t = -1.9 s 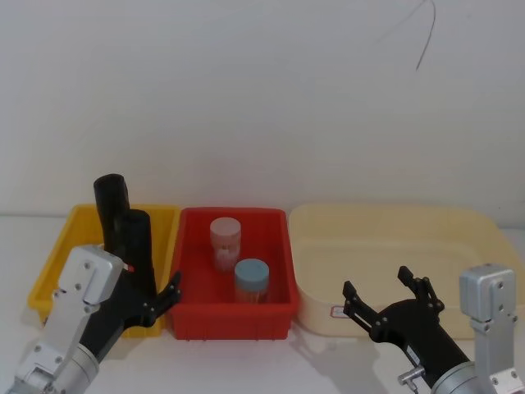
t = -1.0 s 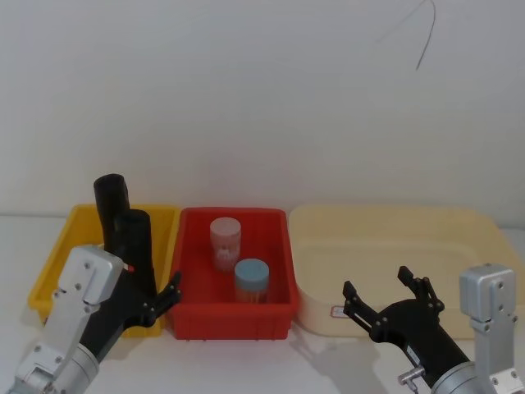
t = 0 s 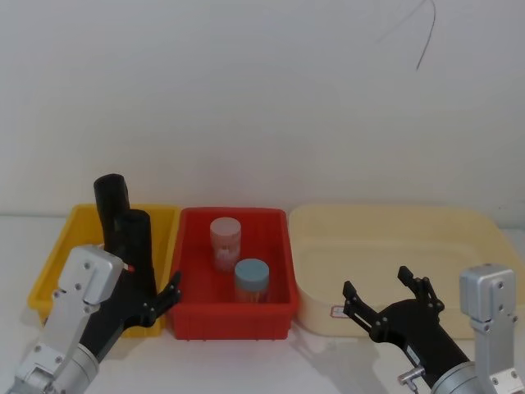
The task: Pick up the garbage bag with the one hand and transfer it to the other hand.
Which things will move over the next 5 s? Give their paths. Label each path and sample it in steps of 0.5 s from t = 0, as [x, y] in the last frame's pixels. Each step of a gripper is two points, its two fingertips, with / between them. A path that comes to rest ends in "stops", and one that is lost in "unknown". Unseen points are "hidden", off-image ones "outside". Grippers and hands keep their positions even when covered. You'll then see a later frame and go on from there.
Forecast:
black garbage bag roll: [135, 259] [135, 259] [135, 259] [135, 259] [135, 259] [135, 259] [135, 259] [135, 253] [135, 237] [142, 220] [174, 194]
robot's left gripper: [125, 248]/[178, 274] [125, 248]/[178, 274] [88, 251]/[144, 274] [62, 254]/[118, 272] [80, 256]/[133, 271] [103, 251]/[152, 266] [119, 239]/[167, 253] [128, 228]/[167, 238] [134, 214]/[159, 222] [136, 175]/[158, 183] [172, 149]/[192, 159]

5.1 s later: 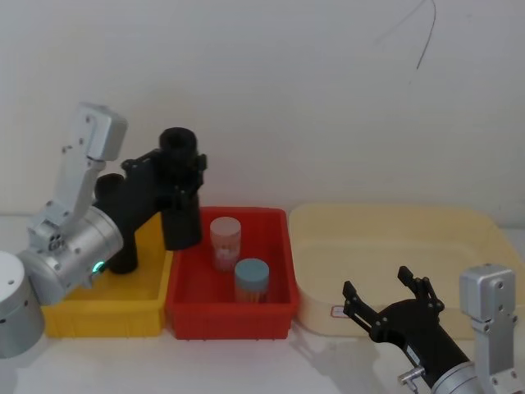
black garbage bag roll: [180, 189] [235, 200] [283, 216] [299, 221] [304, 223] stops
robot's left gripper: [183, 148]/[203, 158] [244, 159]/[261, 171] [297, 176]/[313, 188] [314, 181]/[329, 193] [319, 183]/[334, 195] stops
robot's right gripper: [345, 290]/[397, 274] [345, 290]/[397, 274] [344, 290]/[397, 274] [331, 288]/[383, 269] [306, 287]/[354, 264] [285, 290]/[333, 264] [275, 287]/[322, 260] [272, 277]/[318, 251] [276, 265]/[321, 243] [279, 253]/[308, 240] [276, 248]/[300, 236]

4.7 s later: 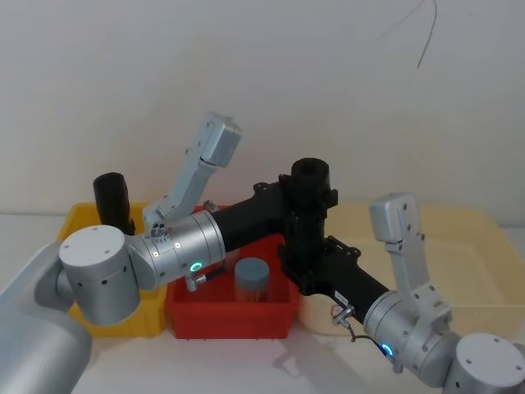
black garbage bag roll: [306, 222] [307, 220] [308, 218] [358, 216] [409, 215] [459, 213] [464, 253] [465, 262] stops
robot's left gripper: [321, 183]/[336, 195] [320, 183]/[337, 196] [312, 177]/[346, 203] [310, 176]/[347, 205] [310, 176]/[347, 205] [310, 176]/[347, 205] [310, 176]/[347, 205] [310, 176]/[347, 205] [309, 175]/[346, 204] [275, 144]/[316, 173] [218, 111]/[265, 142]
robot's right gripper: [279, 251]/[303, 239] [275, 246]/[300, 234] [276, 245]/[301, 234] [303, 245]/[328, 236] [365, 238]/[389, 233] [430, 233]/[456, 230] [447, 234]/[488, 228] [437, 201]/[488, 190] [401, 169]/[451, 153] [362, 189]/[409, 170] [319, 218]/[363, 196]

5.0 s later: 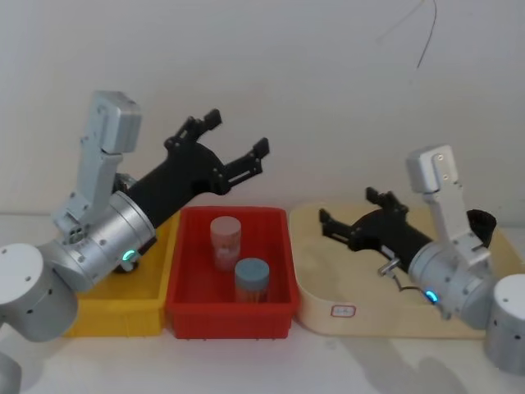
blue-lidded toothpick jar: [252, 285] [252, 285] [252, 285] [252, 285] [252, 285] [252, 285] [252, 284] [257, 270] [271, 240] [307, 207] [354, 225]
robot's left gripper: [218, 111]/[265, 142] [202, 103]/[252, 134] [197, 101]/[248, 131] stops
robot's right gripper: [319, 218]/[363, 196] [277, 246]/[319, 223] [245, 277]/[283, 250] [235, 285]/[271, 258] [234, 284]/[269, 257] [231, 288]/[265, 261] [230, 286]/[261, 260] [235, 277]/[257, 259] [241, 251]/[264, 234] [292, 188]/[317, 175] [349, 189]/[375, 177]

